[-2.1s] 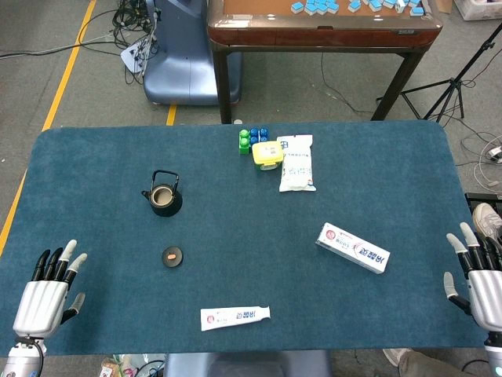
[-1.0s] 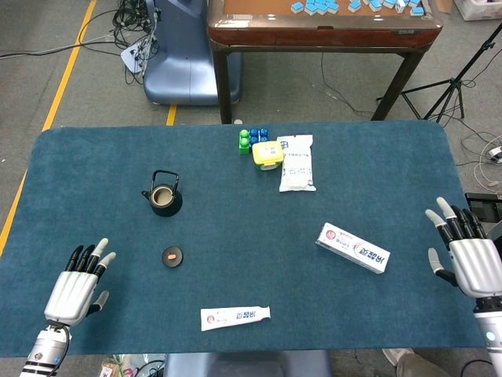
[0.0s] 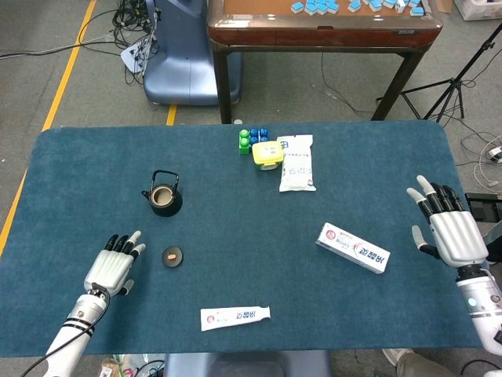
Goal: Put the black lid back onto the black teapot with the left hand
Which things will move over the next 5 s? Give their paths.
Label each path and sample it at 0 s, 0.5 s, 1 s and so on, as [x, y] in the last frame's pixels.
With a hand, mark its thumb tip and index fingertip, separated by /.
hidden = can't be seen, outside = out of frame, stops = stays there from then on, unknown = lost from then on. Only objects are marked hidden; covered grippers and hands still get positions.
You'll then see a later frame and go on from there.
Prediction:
left robot hand: [132, 281]/[144, 247] [145, 276]/[159, 240] [155, 276]/[168, 240] [162, 276]/[177, 240] [166, 274]/[181, 241] [165, 272]/[180, 240] [163, 272]/[177, 241] [163, 272]/[176, 242] stops
right robot hand: [415, 228]/[409, 190] [417, 223]/[412, 186] [420, 223]/[415, 187] [423, 225]/[418, 188] [426, 225]/[422, 188] stops

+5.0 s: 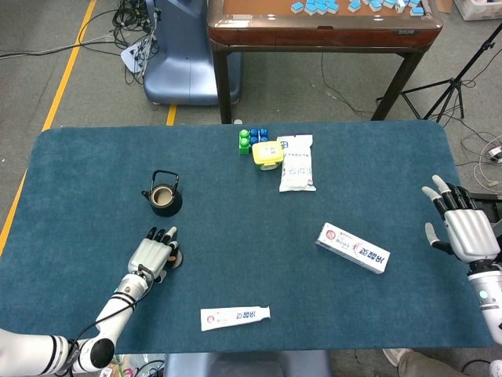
black teapot lid: [173, 258] [172, 260] [171, 262] [170, 263] [170, 264] [167, 262] [166, 256] [168, 241] [170, 226] [167, 214] [166, 204]
left robot hand: [165, 273]/[176, 245] [165, 273]/[176, 247] [164, 274]/[174, 248] [163, 274]/[173, 249] [163, 275]/[173, 249] [160, 274]/[171, 247] [158, 268]/[169, 240] [160, 253]/[171, 225] [161, 239]/[174, 210] [158, 226]/[171, 198] [156, 215]/[170, 188]
right robot hand: [428, 225]/[424, 188] [427, 225]/[423, 189] [427, 225]/[422, 189] [426, 225]/[422, 189] [425, 225]/[420, 189] [423, 225]/[419, 190] [423, 224]/[418, 189] [426, 221]/[422, 186] [421, 216]/[419, 181] [419, 212]/[417, 176] [416, 209]/[414, 174]

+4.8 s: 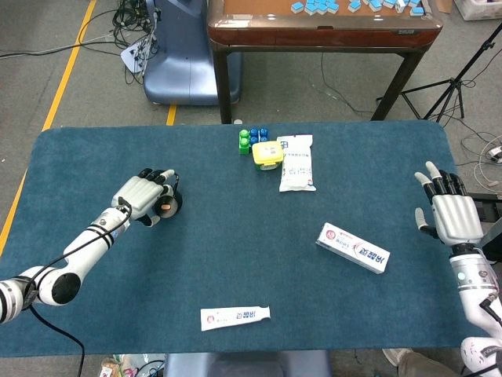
black teapot lid: [166, 207] [166, 200] [167, 195] [168, 192] [164, 190] [163, 191] [166, 190] [166, 189] [165, 188] [163, 194] [162, 195]
left robot hand: [156, 218]/[169, 191] [156, 210]/[170, 184] [158, 206]/[172, 180] [158, 203]/[173, 177] [155, 201]/[169, 176] stops
right robot hand: [418, 210]/[417, 174] [412, 209]/[409, 174] [410, 207]/[408, 172] [408, 207]/[406, 171] [403, 207]/[402, 173] [403, 207]/[401, 173] [405, 207]/[404, 173] stops

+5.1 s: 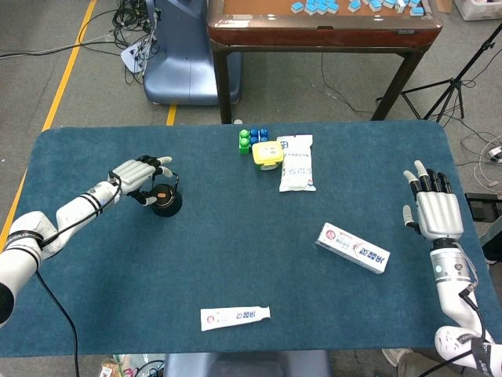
left robot hand: [154, 200]/[170, 174] [151, 205]/[167, 179] [152, 209]/[166, 182] [149, 211]/[162, 184] [148, 213]/[162, 187] [149, 213]/[162, 187] [147, 213]/[159, 188] [147, 214]/[158, 190] [146, 216]/[157, 191] [144, 217]/[155, 194] [144, 221]/[156, 197]

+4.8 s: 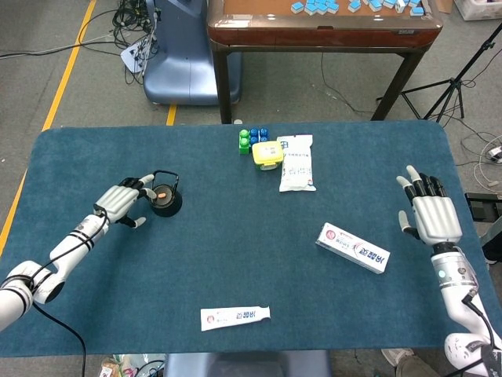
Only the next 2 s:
left robot hand: [144, 219]/[155, 196] [145, 223]/[157, 199] [141, 232]/[153, 206] [116, 263]/[126, 231] [89, 291]/[96, 256]
right robot hand: [402, 213]/[398, 178] [402, 215]/[398, 180] [403, 222]/[400, 188] [409, 246]/[404, 211] [412, 268]/[407, 231]

